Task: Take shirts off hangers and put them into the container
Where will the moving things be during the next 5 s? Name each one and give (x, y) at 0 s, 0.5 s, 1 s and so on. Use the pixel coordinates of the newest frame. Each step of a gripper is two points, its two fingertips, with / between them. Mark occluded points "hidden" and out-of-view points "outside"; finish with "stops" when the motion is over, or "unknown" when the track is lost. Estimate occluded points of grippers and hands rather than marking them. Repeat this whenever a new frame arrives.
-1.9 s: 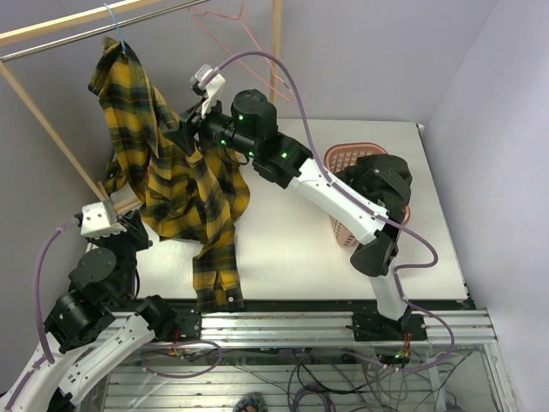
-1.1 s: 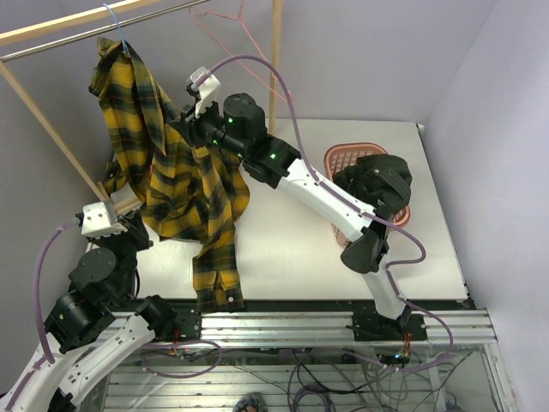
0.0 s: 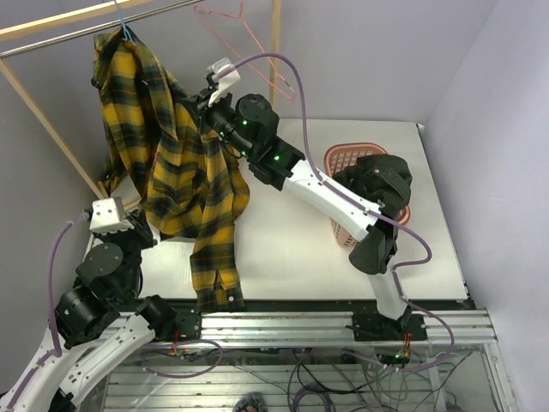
yellow plaid shirt: (175, 165) (188, 153) (200, 140) (221, 148) (252, 179) (276, 206) (275, 216) (273, 222) (270, 225) (263, 211) (247, 200)
blue wire hanger: (148, 80) (166, 66) (185, 55) (210, 72) (239, 114) (262, 154) (256, 168) (249, 177) (242, 183) (226, 164) (218, 154)
robot's left gripper: (138, 209)/(142, 208) (139, 208)/(143, 208) (142, 207)/(151, 206) (141, 202)/(167, 201) (158, 159)/(190, 162) (197, 148)/(223, 164) (224, 145)/(247, 165) (229, 151)/(246, 164) (231, 157)/(231, 157) (203, 144)/(203, 144) (187, 131)/(187, 131)
robot's right gripper: (182, 99)/(183, 98) (201, 78)/(202, 77) (214, 72)/(215, 71) (248, 57)/(249, 57) (299, 116)/(300, 115) (318, 173)/(319, 172) (314, 184)/(315, 183) (309, 188)/(309, 188) (305, 190)/(305, 190) (299, 180)/(321, 168) (300, 182)/(320, 167)

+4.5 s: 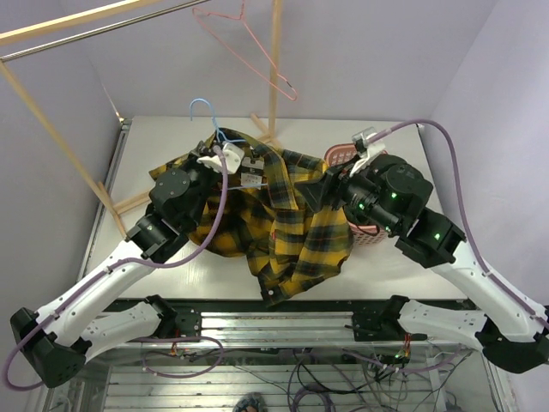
yellow plaid shirt: (263, 212) (247, 200) (245, 198) (244, 200) (244, 207) (246, 205) (226, 207) (224, 195) (225, 177) (223, 173) (226, 179)
blue wire hanger: (226, 165) (218, 155) (217, 152) (221, 155) (227, 164) (218, 166) (185, 165) (192, 144) (183, 132) (179, 134) (181, 146)
robot's left gripper: (204, 143)/(204, 143) (188, 132)/(188, 132) (187, 129)/(187, 129) (191, 130)/(191, 130) (199, 148)/(199, 148) (185, 149)/(185, 149) (137, 147)/(137, 147) (158, 134)/(158, 134) (140, 119)/(140, 119) (142, 125)/(142, 125) (145, 135)/(145, 135)
robot's right gripper: (296, 182)/(318, 169) (303, 179)/(324, 165) (277, 198)/(293, 182) (268, 195)/(269, 194) (317, 161)/(318, 161) (346, 141)/(347, 141) (402, 124)/(407, 124) (278, 211)/(296, 194) (271, 194)/(293, 179) (259, 175)/(285, 164) (286, 162)/(287, 162)

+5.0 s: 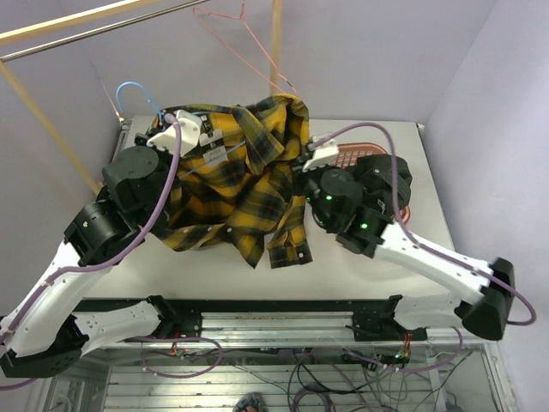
yellow plaid shirt: (226, 179) (256, 193) (243, 212) (236, 227) (235, 238) (242, 243) (241, 242) (240, 242) (240, 241) (239, 241) (235, 247)
blue wire hanger: (181, 147) (184, 198) (184, 220) (196, 211) (211, 209) (228, 218) (232, 215) (236, 212) (237, 210) (230, 220) (227, 222)
robot's left gripper: (146, 138)/(146, 138) (155, 182)/(155, 182) (161, 201)/(161, 201) (166, 194)/(166, 194) (184, 184)/(184, 184) (211, 201)/(211, 201) (213, 200)/(213, 200) (216, 197)/(216, 197) (216, 195)/(216, 195) (209, 205)/(209, 205) (206, 208)/(206, 208)
robot's right gripper: (291, 160)/(292, 160) (353, 139)/(354, 139) (301, 144)/(302, 144) (292, 183)/(312, 171) (315, 192)/(328, 176) (327, 192)/(338, 176) (299, 212)/(312, 197) (298, 216)/(312, 200) (301, 212)/(307, 205) (303, 184)/(304, 184) (291, 192)/(300, 177)

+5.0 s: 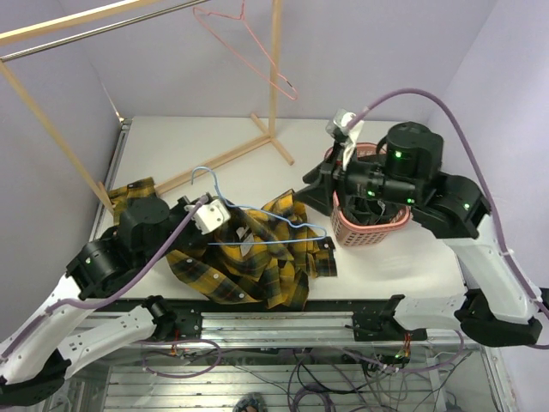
blue wire hanger: (227, 222) (233, 216) (244, 203) (256, 191) (269, 163) (268, 135) (252, 78) (230, 56) (218, 45) (202, 54) (196, 57)
robot's left gripper: (208, 208)/(208, 208) (215, 202)/(215, 202) (216, 200)/(216, 200) (226, 177)/(243, 197) (183, 189)/(212, 212) (181, 207)/(181, 207) (193, 207)/(193, 207) (192, 208)/(192, 208) (193, 209)/(193, 209) (193, 208)/(193, 208) (186, 206)/(199, 211)
robot's right gripper: (293, 194)/(301, 179) (293, 226)/(299, 214) (293, 226)/(294, 225) (307, 205)/(308, 205) (314, 194)/(314, 194) (312, 160)/(313, 160) (282, 104)/(283, 104) (248, 89)/(249, 88) (236, 73)/(237, 73) (222, 87)/(225, 86) (257, 163)/(276, 149)

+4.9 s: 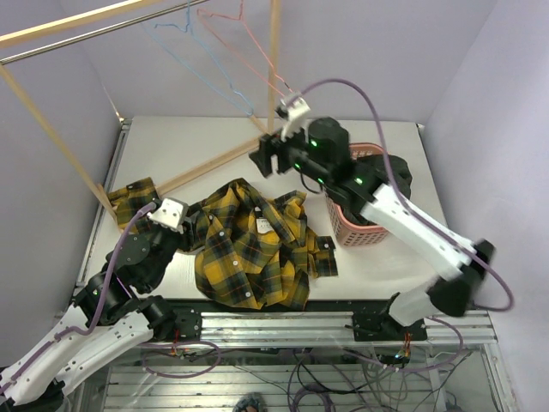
yellow plaid shirt: (240, 244) (240, 244) (239, 246) (233, 253) (232, 252) (245, 250) (278, 215) (327, 166) (368, 128) (408, 114) (424, 107)
robot's right gripper: (249, 154)/(269, 141) (276, 228)/(300, 217) (232, 250)/(251, 233) (221, 268)/(241, 249) (218, 270)/(240, 252) (243, 254)/(244, 253) (275, 178)/(275, 178) (365, 113)/(366, 113) (438, 60)/(439, 61) (491, 15)/(493, 16) outside

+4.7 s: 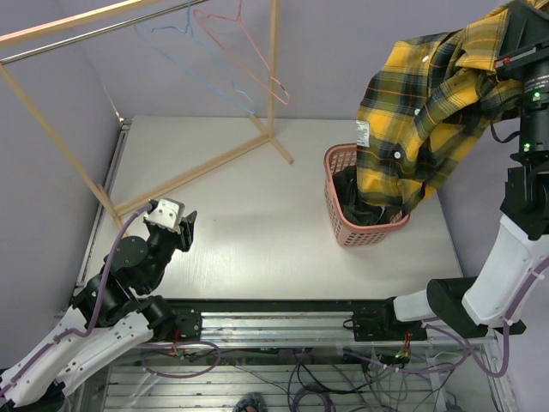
yellow plaid shirt: (429, 112) (419, 103) (410, 99) (411, 115) (396, 115) (370, 120) (374, 143) (370, 158) (361, 168) (356, 174) (355, 175)
robot's right gripper: (518, 1)/(520, 1) outside outside outside outside outside (442, 70)/(443, 71) (403, 126)/(404, 126) (360, 189)/(361, 189) (340, 213)/(341, 213) (332, 207)/(352, 210)

